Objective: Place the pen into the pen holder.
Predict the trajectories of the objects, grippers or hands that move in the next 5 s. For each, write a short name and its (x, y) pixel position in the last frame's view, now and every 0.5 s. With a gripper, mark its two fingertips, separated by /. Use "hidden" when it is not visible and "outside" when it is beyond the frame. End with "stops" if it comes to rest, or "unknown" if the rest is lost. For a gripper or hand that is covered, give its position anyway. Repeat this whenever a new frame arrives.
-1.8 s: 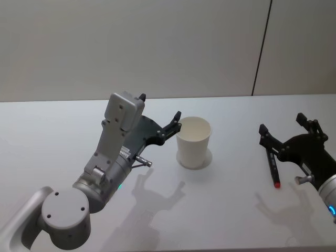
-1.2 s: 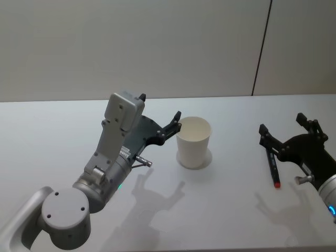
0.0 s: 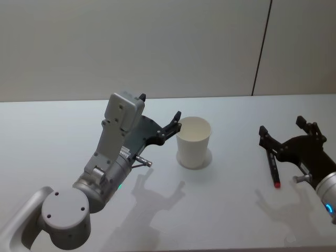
black marker with red ends: (272, 163) (272, 163) (272, 163) (272, 163) (272, 163) (272, 163) (272, 163) (272, 162) (266, 159) (263, 141) (258, 121)
robot's right gripper: (261, 129)/(296, 119) (262, 135)/(298, 130) (265, 138)/(300, 136) (266, 139)/(300, 139) (262, 140)/(294, 140) (255, 142)/(286, 141) (256, 145)/(281, 145) (261, 149)/(272, 149) (260, 145)/(265, 145) (256, 126)/(262, 126) (251, 106)/(257, 106)

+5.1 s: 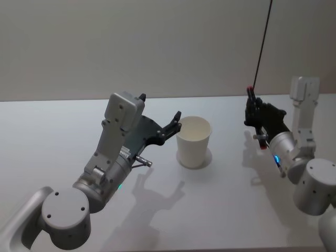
black marker with red ends: (257, 118) (246, 98) (226, 87) (211, 85) (200, 89) (193, 93) (190, 96) (186, 131) stops
robot's right gripper: (249, 102)/(255, 101) (238, 82)/(244, 81) (215, 69)/(221, 66) (199, 70)/(205, 67) (188, 76)/(193, 73) (182, 80)/(187, 77) (179, 83)/(184, 81) (174, 87)/(188, 79) (169, 89)/(195, 75) (174, 76)/(202, 64) (182, 64)/(212, 54)

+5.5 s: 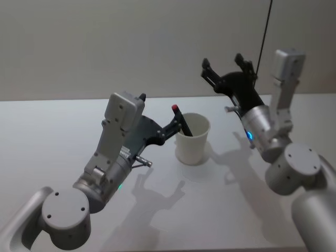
robot's left gripper: (143, 97)/(176, 115) (143, 97)/(176, 115) (143, 97)/(176, 115) (143, 97)/(176, 115) (138, 103)/(171, 119) (125, 115)/(157, 128) (113, 133)/(145, 142) (108, 148)/(138, 158) (103, 159)/(132, 169) (99, 168)/(128, 177) (103, 176)/(121, 181)
robot's right gripper: (205, 62)/(237, 57) (235, 73)/(267, 72) (258, 83)/(292, 83) (267, 86)/(301, 86) (269, 87)/(303, 87) stops

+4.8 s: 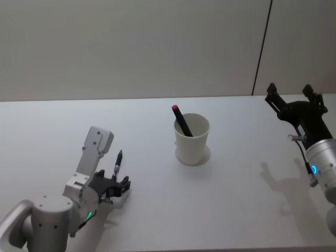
black ballpoint pen with silver tip: (116, 174) (116, 174) (114, 165) (112, 155) (110, 145) (120, 123) (129, 101) (150, 98) (172, 98) (185, 110) (197, 120)
robot's left gripper: (101, 174)/(125, 180) (105, 178)/(115, 181) (107, 181)/(111, 182) (108, 174)/(112, 175) (103, 152)/(108, 153) (104, 129)/(109, 130) (118, 113)/(122, 115) (138, 107)/(143, 109) (159, 110)/(163, 113) (175, 122)/(178, 126) (181, 129)/(184, 134)

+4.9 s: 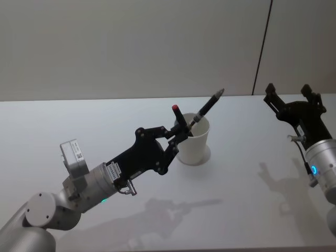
black ballpoint pen with silver tip: (196, 119) (198, 122) (200, 123) (200, 123) (200, 123) (200, 123) (200, 123) (200, 123) (200, 123) (201, 122) (204, 120)
robot's left gripper: (180, 128)/(183, 133) (182, 131)/(185, 136) (183, 132)/(186, 137) (183, 132)/(186, 137) (183, 132)/(186, 137) (183, 132)/(186, 137) (183, 132)/(186, 137) (183, 132)/(186, 137) (183, 132)/(186, 137) (183, 129)/(189, 140) (179, 120)/(194, 148)
robot's right gripper: (269, 87)/(303, 88) (258, 89)/(291, 86) (249, 97)/(279, 88) (230, 110)/(255, 97) (211, 123)/(230, 105) (201, 124)/(219, 106) (198, 117)/(212, 104) (200, 111)/(206, 105) (204, 108)/(206, 106) (206, 106)/(208, 104) (208, 105)/(211, 103)

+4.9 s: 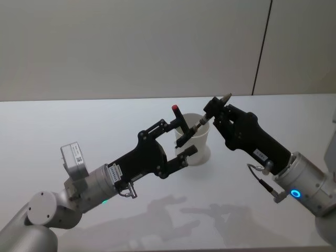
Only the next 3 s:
black ballpoint pen with silver tip: (203, 121) (207, 119) (216, 111) (221, 99) (217, 95) (208, 101) (195, 118)
robot's right gripper: (208, 105)/(210, 103) (212, 103)/(214, 101) (219, 97)/(223, 95) (226, 83)/(230, 81) (218, 80)/(222, 77) (206, 88)/(210, 86) (193, 95)/(204, 89)

